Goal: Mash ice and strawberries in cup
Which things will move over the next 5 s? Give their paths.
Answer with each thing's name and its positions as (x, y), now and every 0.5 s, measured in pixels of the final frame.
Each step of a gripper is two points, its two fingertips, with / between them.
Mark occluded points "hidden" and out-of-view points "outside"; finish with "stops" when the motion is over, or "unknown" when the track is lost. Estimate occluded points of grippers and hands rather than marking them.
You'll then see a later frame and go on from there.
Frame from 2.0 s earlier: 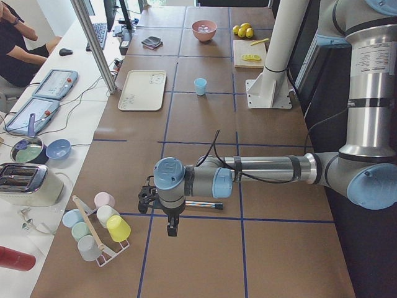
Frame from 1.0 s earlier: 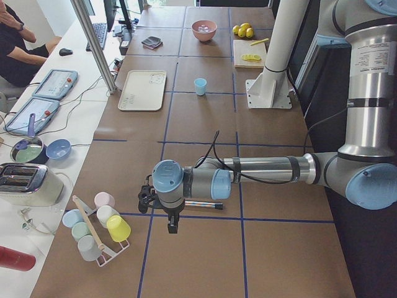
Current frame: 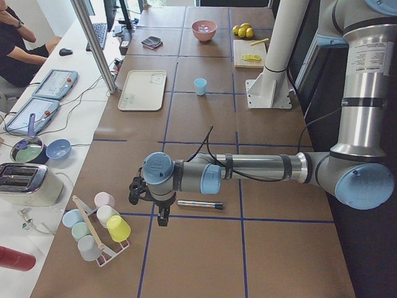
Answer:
robot's left gripper: (166, 220)/(170, 197) (166, 218)/(170, 195) (165, 214)/(169, 192) (166, 212)/(170, 190) (166, 211)/(170, 189) stops
robot's right gripper: (198, 1)/outside (199, 4)/outside (205, 9)/(205, 3) (210, 13)/(210, 8) (209, 21)/(210, 16) (207, 26)/(209, 21) (206, 29)/(207, 24) (207, 30)/(207, 25) (208, 31)/(208, 26) stops

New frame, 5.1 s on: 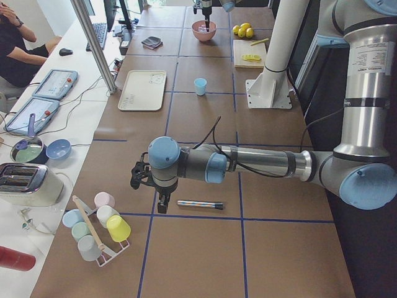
clear ice cube: (207, 29) (207, 29) (207, 29) (207, 28) (204, 28) (200, 35) (197, 45) (199, 60) (201, 75) hidden hidden
robot's right gripper: (209, 32)/(208, 28) (208, 33)/(208, 28) (208, 33)/(208, 29) (208, 31)/(208, 30) (206, 25)/(206, 24) (198, 27)/(197, 26) (198, 49)/(198, 48) (199, 72)/(199, 70) (202, 79)/(202, 76) stops

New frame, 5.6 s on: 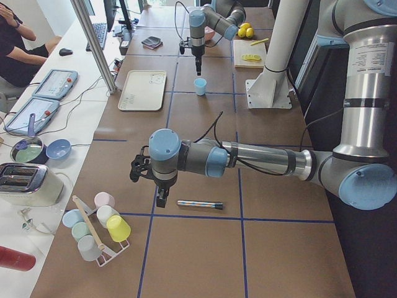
robot's left gripper: (163, 202)/(169, 180) (163, 202)/(169, 180) (163, 201)/(169, 179) (163, 200)/(169, 178) (163, 198)/(168, 176) (166, 196)/(172, 174) stops
robot's right gripper: (200, 77)/(200, 68) (196, 54)/(196, 46) (196, 33)/(196, 26) (199, 17)/(197, 10) (202, 14)/(200, 7) (203, 17)/(200, 11) (203, 22)/(200, 16) (205, 25)/(202, 21) (206, 27)/(204, 23) stops

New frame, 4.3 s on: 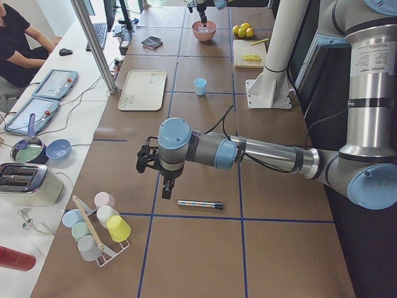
clear ice cube: (205, 27) (205, 27) (205, 27) (205, 24) (205, 21) (205, 18) (201, 31) (198, 45) (195, 59) (197, 67) (200, 76)
robot's right gripper: (206, 28)/(204, 24) (205, 28)/(204, 25) (205, 28)/(204, 25) (205, 28)/(204, 26) (205, 27)/(204, 25) (206, 20)/(205, 18) (197, 23)/(196, 21) (193, 43)/(193, 41) (196, 62)/(196, 61) (200, 77)/(201, 75) (201, 80)/(201, 77)

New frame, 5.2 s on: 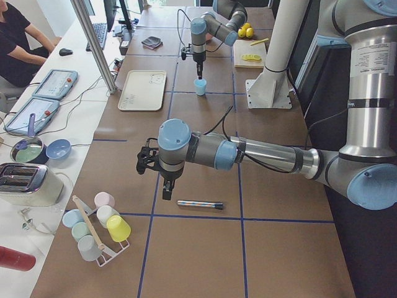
robot's right gripper: (201, 80)/(201, 78) (201, 81)/(201, 78) (201, 82)/(201, 74) (197, 74)/(198, 65) (200, 48)/(200, 41) (202, 25)/(201, 19) (201, 17)/(199, 12) (199, 25)/(198, 20) (202, 30)/(201, 25) stops

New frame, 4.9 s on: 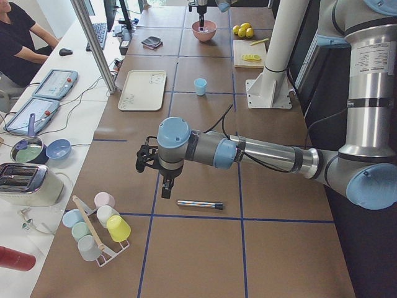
clear ice cube: (201, 29) (201, 29) (201, 29) (201, 29) (201, 28) (199, 24) (198, 29) (200, 47) (202, 66) (202, 75) (200, 79)
robot's right gripper: (202, 31)/(202, 27) (202, 32)/(201, 28) (202, 32)/(201, 28) (202, 32)/(202, 29) (202, 29)/(202, 28) (202, 23)/(202, 22) (197, 29)/(197, 27) (200, 50)/(200, 48) (204, 69)/(204, 67) (202, 78)/(202, 76) (201, 80)/(201, 78)

